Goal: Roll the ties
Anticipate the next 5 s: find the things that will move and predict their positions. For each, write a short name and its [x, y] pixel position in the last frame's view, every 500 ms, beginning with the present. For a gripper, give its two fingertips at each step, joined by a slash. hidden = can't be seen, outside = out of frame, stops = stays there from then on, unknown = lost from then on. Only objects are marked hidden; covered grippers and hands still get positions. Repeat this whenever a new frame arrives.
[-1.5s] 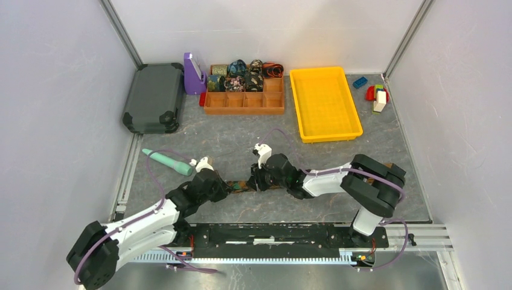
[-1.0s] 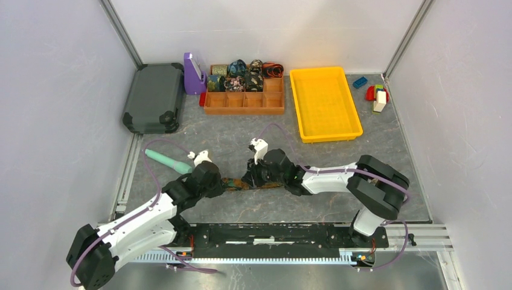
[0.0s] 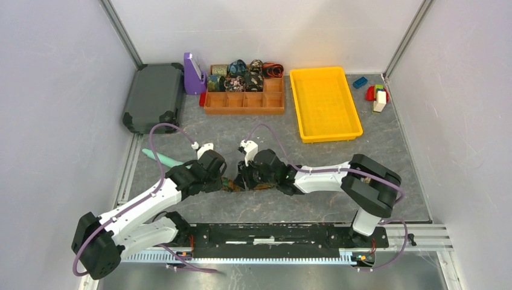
robot's left gripper: [220, 184]/[220, 184] [220, 184]/[220, 184] [223, 183]/[223, 183] [229, 185]/[229, 185] [234, 187]/[234, 187] [240, 187]/[240, 187] [243, 188]/[250, 188] [251, 187]/[252, 187] stops
robot's right gripper: [234, 181]/[236, 180] [233, 185]/[235, 183] [229, 187]/[231, 185] [233, 188]/[235, 187] [253, 186]/[255, 184] [260, 183]/[262, 182] [260, 184]/[262, 183] [259, 182]/[261, 180] [254, 182]/[258, 179] [251, 183]/[255, 181] [248, 178]/[252, 176]

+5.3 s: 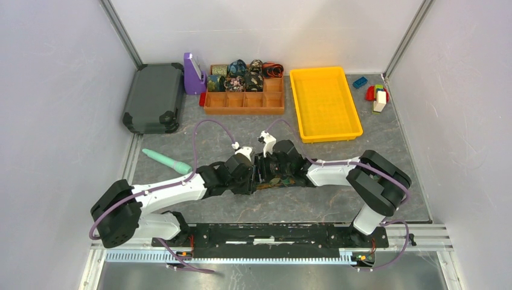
robot's left gripper: [249, 187]/[255, 188] [248, 187]/[255, 188] [242, 181]/[245, 181] [239, 188]/[241, 188] [241, 188]/[242, 188] [241, 188]/[242, 188] [232, 181]/[245, 183] [223, 191]/[234, 190] [228, 194]/[236, 190] [231, 195]/[236, 192] [234, 193]/[238, 191]
robot's right gripper: [247, 178]/[252, 175] [247, 181]/[249, 180] [248, 183]/[250, 182] [248, 183]/[250, 182] [246, 179]/[250, 177] [247, 187]/[249, 186] stops

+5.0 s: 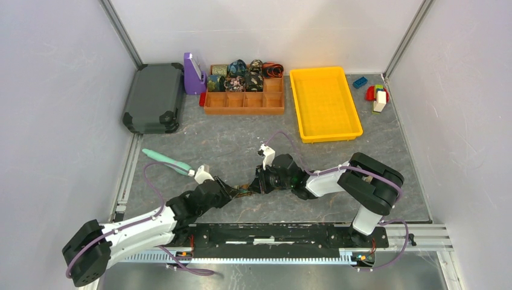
robot's left gripper: [235, 193]/[238, 191] [235, 191]/[235, 191] [231, 187]/[231, 187] [230, 185]/[230, 185] [229, 182]/[229, 182] [231, 181]/[231, 181] [234, 180]/[234, 180] [238, 181]/[238, 181] [243, 183]/[244, 183] [243, 184]/[251, 184] [246, 184]/[249, 184]
robot's right gripper: [248, 189]/[249, 188] [247, 188]/[249, 187] [248, 180]/[250, 178] [245, 186]/[246, 185] [237, 185]/[238, 184] [234, 185]/[235, 184] [240, 182]/[241, 182] [256, 184]/[257, 184] [255, 183]/[256, 183] [256, 184]/[258, 183] [250, 178]/[254, 176]

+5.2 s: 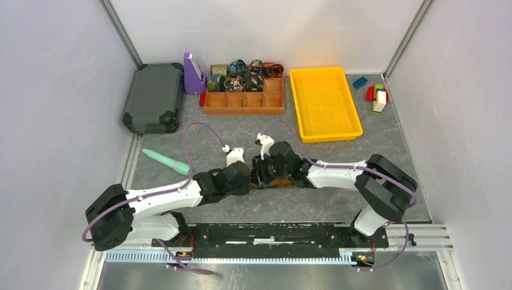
robot's left gripper: [247, 185]/[248, 185] [248, 184]/[250, 184] [240, 183]/[240, 183] [240, 185]/[240, 185] [241, 184]/[241, 184] [234, 183]/[246, 183] [225, 187]/[240, 186] [228, 188]/[238, 186] [233, 188]/[241, 186] stops

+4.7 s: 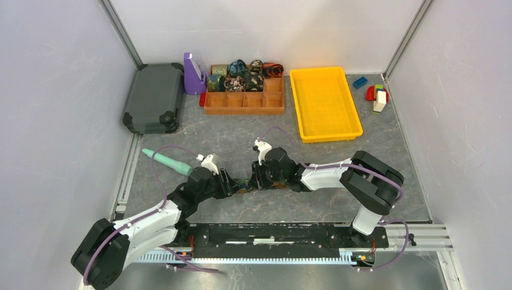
orange and green patterned tie: [288, 183] [288, 183] [289, 182] [291, 183] [291, 187] [291, 188] [293, 187] [294, 187] [296, 186] [298, 186] [301, 189]
robot's left gripper: [234, 188]/[242, 186] [236, 187]/[240, 186] [235, 188]/[238, 188] [234, 189]/[237, 188] [232, 188]/[235, 188] [230, 186]/[233, 185] [228, 182]/[232, 181] [227, 180]/[231, 180] [227, 179]/[230, 179] stops
robot's right gripper: [249, 184]/[252, 182] [249, 183]/[253, 181] [265, 180]/[269, 179] [263, 186]/[266, 185] [266, 186]/[270, 185] [259, 179]/[264, 176] [245, 183]/[246, 182] [238, 183]/[239, 182] [256, 172]/[258, 171] [270, 173]/[271, 173] [272, 177]/[274, 176]

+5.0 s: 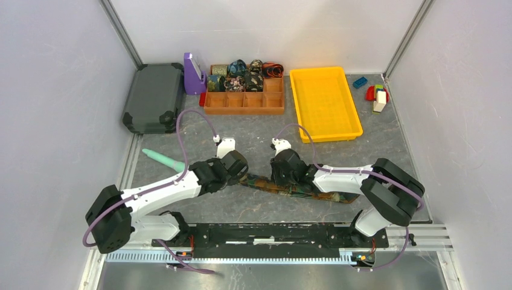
orange and green patterned tie: [301, 189] [302, 191] [307, 191] [318, 194] [321, 195] [319, 194] [310, 192] [302, 190] stops
robot's left gripper: [228, 175]/[231, 175] [229, 173]/[233, 173] [232, 173]/[236, 174] [243, 177]/[246, 178] [247, 180]/[252, 183] [246, 179]/[257, 185] [242, 176]/[255, 182] [222, 172]/[238, 173] [230, 173]/[246, 173] [233, 177]/[247, 177] [237, 176]/[250, 177]
robot's right gripper: [272, 177]/[274, 176] [276, 176]/[279, 175] [282, 165]/[294, 162] [291, 161]/[304, 158] [293, 160]/[305, 158] [290, 162]/[302, 159] [276, 165]/[288, 161] [256, 174]/[268, 171] [251, 178]/[259, 176] [254, 176]/[256, 176] [254, 175]/[257, 175]

